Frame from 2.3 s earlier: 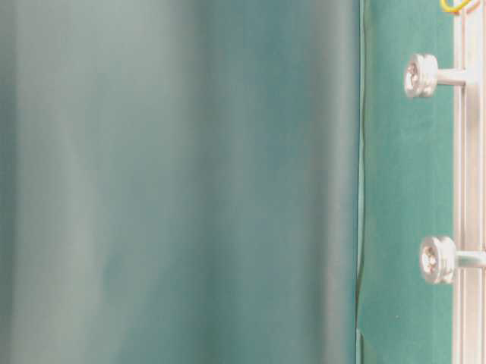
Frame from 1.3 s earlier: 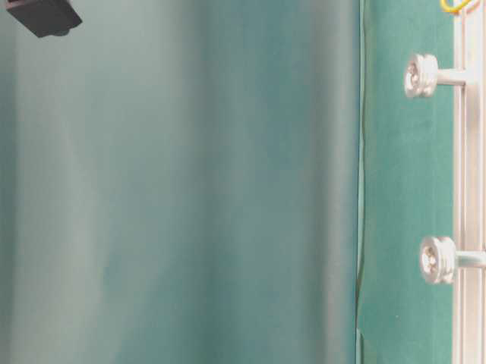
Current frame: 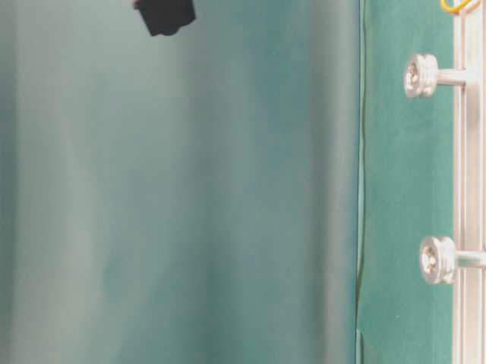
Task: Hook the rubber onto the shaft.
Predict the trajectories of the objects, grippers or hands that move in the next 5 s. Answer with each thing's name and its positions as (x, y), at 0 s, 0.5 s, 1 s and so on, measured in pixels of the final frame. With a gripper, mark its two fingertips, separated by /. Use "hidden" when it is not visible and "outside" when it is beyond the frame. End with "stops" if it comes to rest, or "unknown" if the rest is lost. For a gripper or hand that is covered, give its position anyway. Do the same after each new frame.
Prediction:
orange rubber band: (454, 5) (454, 5) (454, 5) (454, 5) (451, 3) (450, 2) (445, 4) (406, 8) (366, 11) (362, 11) (359, 18)

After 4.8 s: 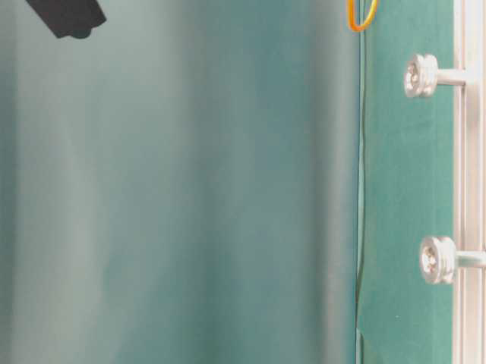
orange rubber band: (362, 11) (353, 30) (346, 51) (348, 53) (365, 59) (382, 59) (385, 59) (392, 58) (404, 50) (414, 43) (417, 42)
robot's right gripper: outside outside (329, 5)/(326, 8) (330, 7)/(327, 11) (363, 18)/(360, 21) (367, 19)/(364, 22) (371, 19)/(367, 22) (381, 8)/(377, 12) outside outside outside

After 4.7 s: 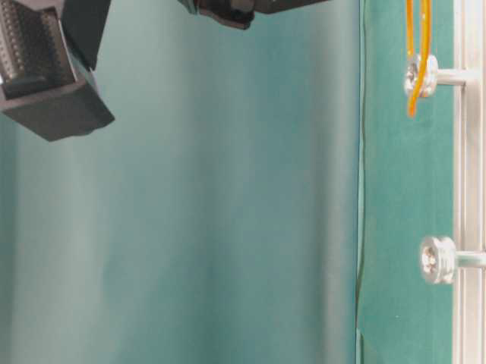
orange rubber band: (417, 41) (416, 43) (414, 45) (416, 52) (415, 71) (409, 98) (403, 123) (401, 144) (406, 153) (411, 162) (416, 167)
robot's right gripper: outside outside outside (428, 28)/(427, 22) (425, 68)/(424, 61) (399, 156)/(399, 148) (385, 202)/(385, 194) (380, 245)/(381, 237) (384, 266)/(385, 259) (398, 292)/(399, 285) (405, 308)/(406, 300)

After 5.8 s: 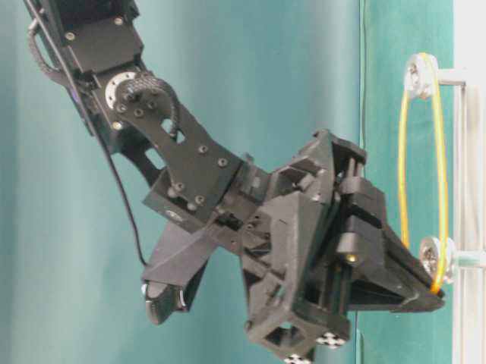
orange rubber band: (423, 172) (429, 174) (431, 174) (434, 174) (439, 172) (443, 168) (440, 168) (439, 168) (433, 168) stops
robot's right gripper: (420, 310)/(421, 303) (430, 311)/(431, 303) (436, 307)/(437, 299) (441, 303)/(442, 296) (466, 273)/(466, 266) (460, 237)/(460, 230) (455, 211)/(455, 205) (454, 212)/(453, 205) (459, 252)/(448, 168) (454, 253)/(444, 167) (360, 246)/(367, 164)

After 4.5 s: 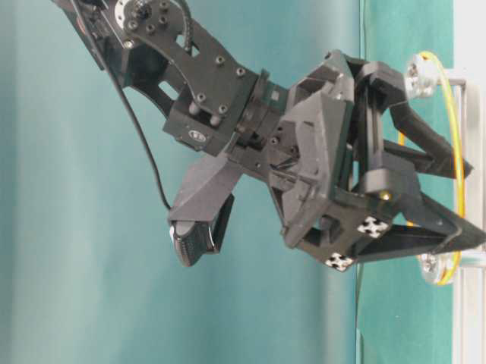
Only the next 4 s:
robot's right gripper: (454, 253)/(444, 167) (360, 246)/(367, 164) (276, 218)/(296, 143) (283, 211)/(291, 149) (297, 191)/(283, 155) (249, 132)/(244, 108) (222, 57)/(224, 48) (215, 41)/(218, 34) (215, 41)/(218, 34)

